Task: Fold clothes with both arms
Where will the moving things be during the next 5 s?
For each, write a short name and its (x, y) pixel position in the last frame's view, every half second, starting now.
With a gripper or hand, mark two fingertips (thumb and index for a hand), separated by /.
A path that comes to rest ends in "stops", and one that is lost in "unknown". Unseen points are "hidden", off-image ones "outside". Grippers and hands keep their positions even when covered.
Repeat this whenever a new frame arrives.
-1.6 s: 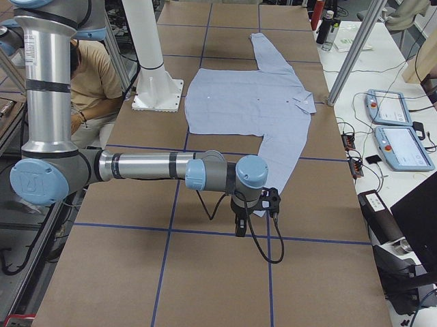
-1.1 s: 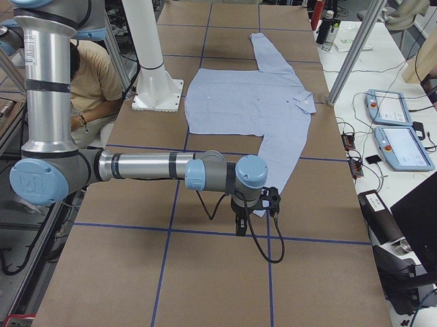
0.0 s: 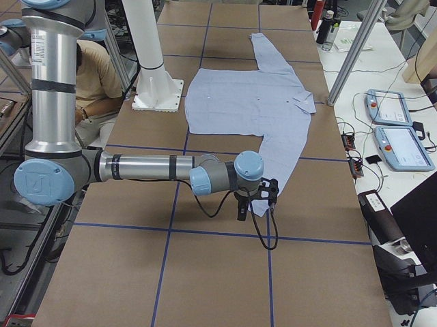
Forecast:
robot's right gripper: (244, 194)/(242, 217) (245, 186)/(240, 206) (245, 187)/(239, 205) (249, 192)/(243, 209) (250, 192)/(242, 208) (249, 193)/(241, 209) (249, 195)/(242, 209) (251, 195)/(243, 209) (251, 196)/(243, 209) (249, 198)/(246, 204) (249, 198)/(248, 199)

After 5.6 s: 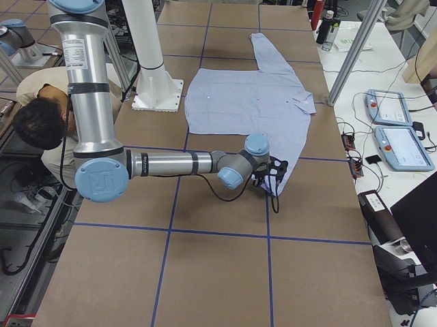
light blue shirt: (255, 109) (254, 106) (253, 103) (252, 101) stops
hand on the left: outside outside outside outside outside outside outside (57, 110)/(54, 112) (57, 103)/(53, 105) (57, 94)/(52, 97) (57, 91)/(52, 93)
hand on the right: outside outside (64, 118)/(63, 125) (64, 118)/(63, 124) (65, 117)/(63, 123) (65, 118)/(63, 123) (64, 119)/(63, 124) (67, 111)/(65, 118) (69, 107)/(66, 113) (70, 103)/(68, 109) (71, 101)/(69, 107)
robot's left gripper: outside outside outside outside outside outside outside outside (260, 6)/(260, 9) (256, 15)/(258, 18) (254, 21)/(258, 23)
robot's right gripper: (261, 182)/(261, 183) (278, 150)/(277, 151) (280, 111)/(280, 112) (276, 83)/(276, 84) (275, 72)/(275, 72) (274, 71)/(274, 72) (273, 72)/(272, 76) (277, 73)/(274, 85) (283, 90)/(278, 104) (287, 105)/(281, 119) (288, 108)/(281, 123)

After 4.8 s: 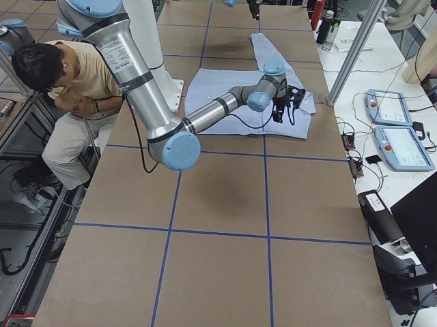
hand on the left: (57, 89)/(51, 92) (58, 93)/(54, 96) (60, 97)/(56, 99) (62, 100)/(58, 102) (62, 100)/(58, 102) (62, 100)/(59, 102) (65, 101)/(63, 104) (68, 101)/(68, 106) stops
hand on the right: (71, 100)/(68, 106) (71, 103)/(69, 109) (72, 105)/(70, 112) (72, 107)/(70, 114) (73, 108)/(71, 114) (74, 109)/(72, 115) (74, 110)/(72, 116) stops
robot's left gripper: (254, 19)/(258, 20) (253, 27)/(257, 28) (252, 32)/(256, 33) (251, 34)/(254, 35) (251, 35)/(254, 36) (251, 35)/(253, 36) (251, 36)/(252, 36) (252, 37)/(252, 37) (275, 37)/(275, 37) (281, 54)/(281, 54) (276, 74)/(276, 74)
robot's right gripper: (288, 107)/(281, 122) (289, 109)/(281, 124) (288, 111)/(281, 125) (289, 111)/(281, 125) (289, 111)/(281, 126) (289, 111)/(281, 126) (289, 111)/(281, 126) (290, 113)/(282, 128) (295, 120)/(287, 134) (296, 126)/(286, 141) (295, 127)/(285, 143)

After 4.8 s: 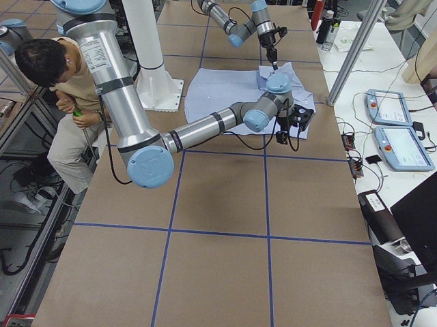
hand on the left: (70, 100)/(72, 105) (68, 99)/(69, 104) (65, 98)/(66, 102) (63, 97)/(64, 101) stops
hand on the right: (76, 114)/(74, 119) (75, 111)/(73, 116) (74, 109)/(72, 114) (72, 106)/(70, 111) (70, 103)/(68, 108) (68, 100)/(66, 105) stops
robot's left gripper: (276, 69)/(276, 69) (274, 80)/(274, 80) (269, 88)/(269, 88) (265, 94)/(265, 94) (263, 95)/(265, 94) (255, 73)/(257, 72) (254, 47)/(255, 47) (252, 41)/(252, 41) stops
robot's right gripper: (295, 127)/(286, 143) (294, 127)/(285, 143) (294, 128)/(285, 144) (293, 130)/(284, 146) (289, 128)/(280, 144) (269, 119)/(260, 134) (233, 116)/(222, 129) (206, 114)/(196, 125) (199, 120)/(189, 130) (197, 125)/(188, 134) (196, 127)/(188, 134)

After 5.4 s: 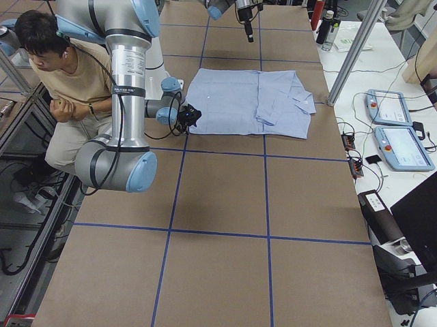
robot's left gripper: (251, 42)/(252, 43) (251, 42)/(252, 43) (251, 42)/(252, 42) (251, 42)/(252, 42) (250, 42)/(252, 43) (234, 52)/(238, 53) (210, 62)/(214, 65) (201, 64)/(205, 67) (200, 65)/(203, 69) (201, 67)/(203, 71) (201, 69)/(203, 72)
robot's right gripper: (195, 128)/(188, 134) (194, 128)/(188, 134) (194, 128)/(187, 134) (193, 130)/(188, 134) (191, 129)/(191, 129) (191, 125)/(191, 125) stops

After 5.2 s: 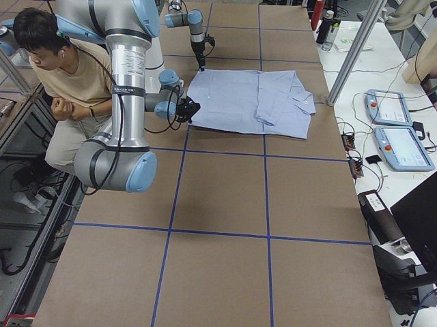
light blue shirt: (250, 102) (248, 100) (247, 98) (253, 99) (258, 100) (264, 101) (268, 101) (272, 101) (273, 100) stops
robot's left gripper: (201, 69)/(203, 72) (202, 69)/(203, 69) (201, 60)/(201, 60) (203, 49)/(203, 49) (224, 43)/(224, 43) (248, 43)/(248, 43) (260, 39)/(260, 39) (270, 44)/(270, 44) (282, 52)/(282, 52) (292, 59)/(292, 59) (295, 61)/(295, 61)
robot's right gripper: (191, 123)/(191, 123) (191, 122)/(190, 122) (189, 115)/(188, 115) (191, 109)/(191, 109) (208, 103)/(208, 103) (228, 102)/(228, 102) (247, 99)/(247, 99) (263, 105)/(262, 105) (277, 114)/(277, 114) (289, 118)/(289, 119) (294, 123)/(294, 123)

